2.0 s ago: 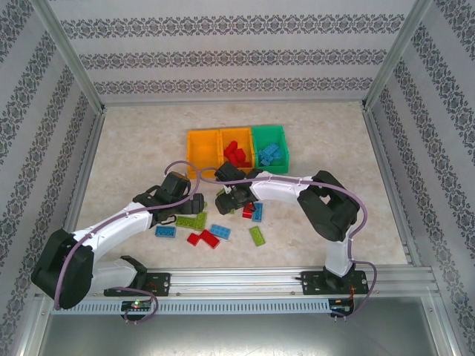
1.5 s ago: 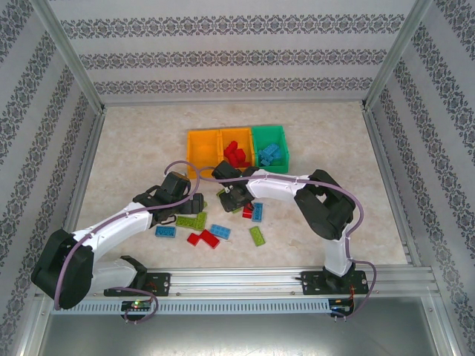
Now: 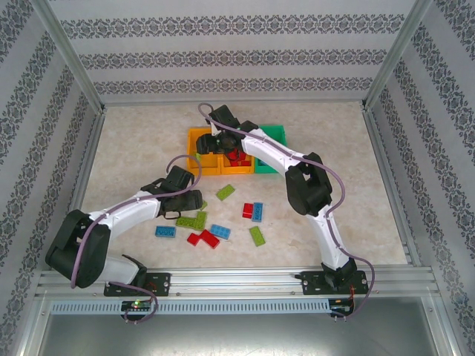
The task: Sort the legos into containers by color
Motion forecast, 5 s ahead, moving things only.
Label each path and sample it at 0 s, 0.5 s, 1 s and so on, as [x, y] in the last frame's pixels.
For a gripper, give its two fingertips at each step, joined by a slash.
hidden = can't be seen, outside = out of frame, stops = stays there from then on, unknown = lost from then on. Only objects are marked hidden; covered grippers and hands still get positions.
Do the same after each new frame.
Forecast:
green rectangular lego brick: [257, 236] [257, 236] [257, 236] [257, 236] [257, 236] [257, 236] [257, 236] hidden hidden [212, 154] [209, 159]
robot's left gripper: [180, 202]/[197, 200] [181, 206]/[194, 204] [177, 204]/[189, 202] [177, 200]/[190, 199] [180, 205]/[191, 204] [186, 185]/[193, 185] [199, 152]/[207, 152] [191, 155]/[211, 155] [169, 174]/[195, 175] [164, 199]/[189, 198] [167, 207]/[192, 205]
robot's right gripper: [201, 149]/[215, 148] [203, 149]/[218, 148] [209, 151]/[225, 150] [222, 160]/[238, 157] [242, 187]/[260, 182] [249, 228]/[267, 220] [248, 238]/[267, 231] [251, 235]/[259, 232] [231, 218]/[238, 215] [209, 155]/[215, 155] [202, 143]/[214, 145]

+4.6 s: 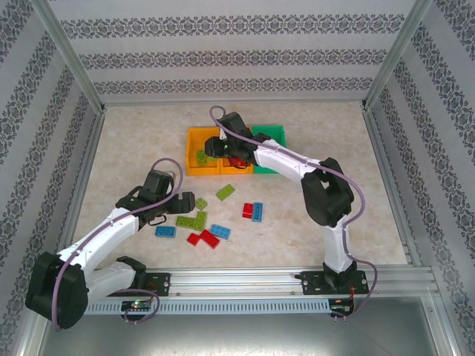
blue rectangular lego brick: [165, 231] [165, 231] [165, 231] [165, 231] [165, 231] [165, 232] [165, 235] [164, 238] [206, 192] [258, 135] hidden
robot's left gripper: [165, 202]/[190, 200] [166, 208]/[191, 205] [159, 215]/[184, 210] [151, 231]/[172, 215] [153, 247]/[166, 226] [155, 246]/[165, 228] [155, 246]/[163, 234] [156, 244]/[160, 238] [188, 169]/[193, 166] [262, 114]/[267, 113] [260, 135]/[273, 133]
robot's right gripper: [208, 149]/[214, 150] [201, 143]/[215, 145] [209, 156]/[226, 156] [230, 174]/[249, 173] [267, 172]/[286, 175] [270, 184]/[289, 186] [276, 192]/[295, 194] [279, 195]/[298, 197] [282, 199]/[301, 201] [277, 206]/[295, 208] [273, 208]/[292, 210]

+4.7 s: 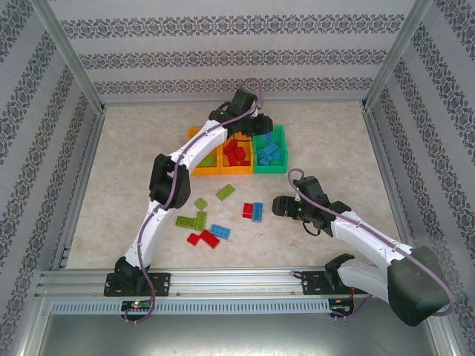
robot's left gripper: [265, 128]/[270, 127] [255, 136]/[276, 134] [234, 142]/[258, 142] [215, 159]/[239, 160] [206, 168]/[231, 169] [205, 189]/[229, 197] [211, 210]/[234, 222] [213, 221]/[235, 233] [213, 226]/[231, 234] stops
robot's right gripper: [276, 206]/[295, 209] [266, 210]/[284, 211] [250, 217]/[269, 215] [254, 216]/[267, 215] [264, 209]/[272, 208] [269, 161]/[276, 161] [267, 153]/[275, 154] [263, 152]/[277, 154] [265, 144]/[282, 147] [270, 145]/[289, 149] [279, 147]/[297, 152]

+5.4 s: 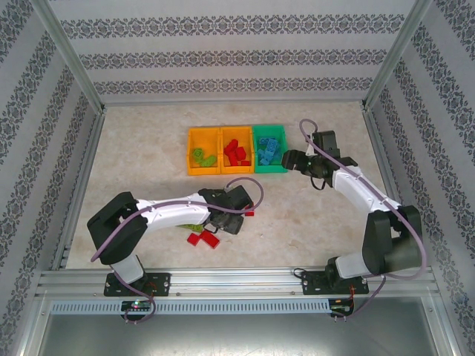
red lego brick: [249, 208] [249, 208] [249, 208] [249, 208] [249, 208] [249, 208] hidden hidden hidden [242, 148] [242, 148]
robot's left gripper: [220, 218]/[234, 225] [238, 184]/[253, 190] [255, 140]/[269, 147] [259, 136]/[271, 143] [259, 128]/[275, 139] [241, 141]/[261, 152] [186, 156]/[212, 159] [160, 189]/[187, 188] [157, 210]/[183, 204] [161, 223]/[184, 210] [169, 233]/[186, 215]
robot's right gripper: [286, 161]/[304, 166] [288, 172]/[306, 178] [289, 178]/[307, 183] [289, 177]/[308, 182] [289, 174]/[307, 179] [274, 182]/[292, 184] [244, 209]/[262, 207] [248, 205]/[257, 204] [239, 144]/[247, 144] [232, 138]/[246, 140] [227, 141]/[243, 142]

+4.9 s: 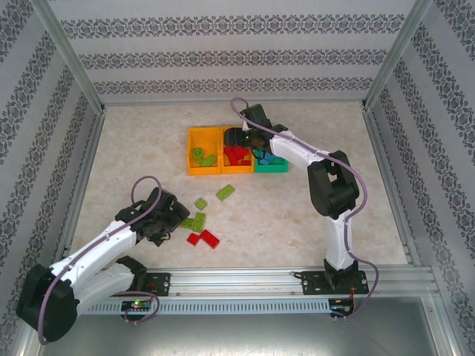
green rectangular lego brick: [184, 222] [184, 222] [185, 219] [191, 192] [198, 159] [204, 147] stops
red rectangular lego brick: [209, 239] [209, 239] [209, 239] [209, 239] [209, 239] [209, 239] [209, 239] [215, 220] [226, 189] [236, 158] [239, 152]
robot's left gripper: [166, 233]/[184, 215] [176, 230]/[190, 215] [182, 223]/[190, 214] [182, 216]/[188, 211] [191, 152]/[197, 149] [201, 142]/[213, 139] [191, 144]/[209, 139] [177, 162]/[199, 158] [175, 193]/[199, 192] [183, 214]/[206, 220] [183, 232]/[205, 239]
robot's right gripper: [228, 139]/[244, 141] [229, 146]/[245, 148] [236, 148]/[253, 149] [241, 159]/[258, 159] [231, 206]/[247, 197] [211, 238]/[226, 221] [205, 247]/[215, 232] [218, 228]/[223, 221] [230, 157]/[237, 155] [235, 147]/[245, 146] [235, 146]/[249, 145]

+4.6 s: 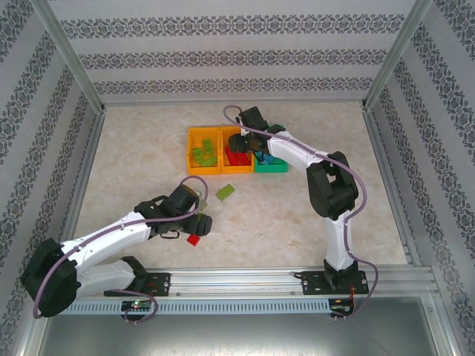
small red square lego brick: [193, 240] hidden hidden hidden hidden hidden [234, 142] hidden [229, 137] stops
robot's left gripper: [184, 218]/[207, 225] [183, 234]/[204, 241] [188, 237]/[199, 241] [191, 237]/[198, 239] [200, 193]/[209, 195] [229, 141]/[237, 143] [228, 131]/[238, 133] [217, 141]/[236, 144] [185, 161]/[209, 165] [186, 194]/[206, 200] [191, 197]/[208, 205]
robot's right gripper: [234, 145]/[246, 144] [236, 146]/[249, 145] [236, 147]/[250, 146] [241, 149]/[255, 148] [250, 164]/[264, 163] [244, 201]/[260, 198] [242, 202]/[258, 200] [226, 197]/[245, 196] [218, 189]/[237, 193] [228, 190]/[247, 196] [238, 188]/[257, 195]

